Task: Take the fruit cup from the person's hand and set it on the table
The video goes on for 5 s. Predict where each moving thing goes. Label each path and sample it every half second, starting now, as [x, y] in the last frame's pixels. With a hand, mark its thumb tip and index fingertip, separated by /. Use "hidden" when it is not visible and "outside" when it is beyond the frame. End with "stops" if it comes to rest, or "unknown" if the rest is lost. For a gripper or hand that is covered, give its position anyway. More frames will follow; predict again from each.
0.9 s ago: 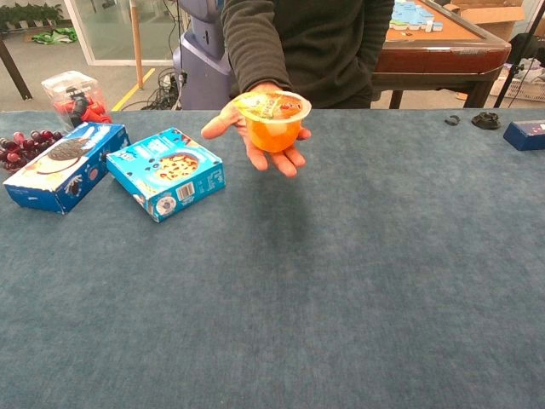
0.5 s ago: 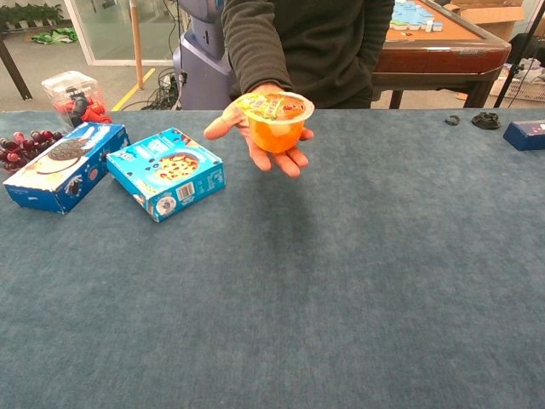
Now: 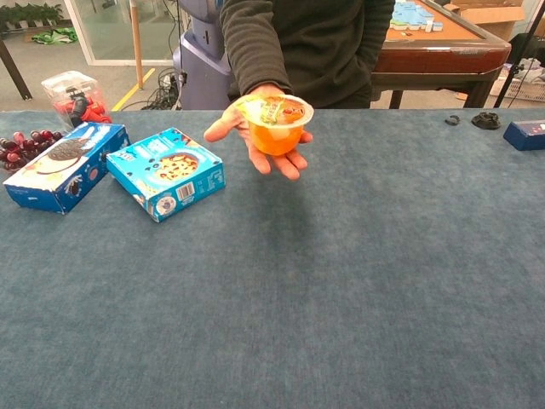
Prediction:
orange fruit cup: [276, 124] [270, 129] [272, 129] [272, 128] [271, 128] [271, 129] [283, 106] [390, 100] [417, 138] [408, 170] [402, 177]
human hand: [206, 138]/[266, 172] [201, 144]/[259, 179] [203, 143]/[261, 179] [204, 142]/[263, 179] [203, 142]/[261, 178] [203, 145]/[261, 177] [201, 134]/[263, 162] [200, 141]/[260, 169] [200, 152]/[258, 180] [201, 161]/[257, 189] [204, 162]/[259, 186]
white and black robot hand: outside [519, 147]/[449, 48] [412, 141]/[348, 56] [321, 142]/[266, 71] [282, 145]/[239, 89] [270, 145]/[236, 102] [282, 120]/[250, 78] [390, 117]/[354, 75] [417, 156]/[383, 118] [412, 192]/[374, 142] [448, 171]/[406, 95]

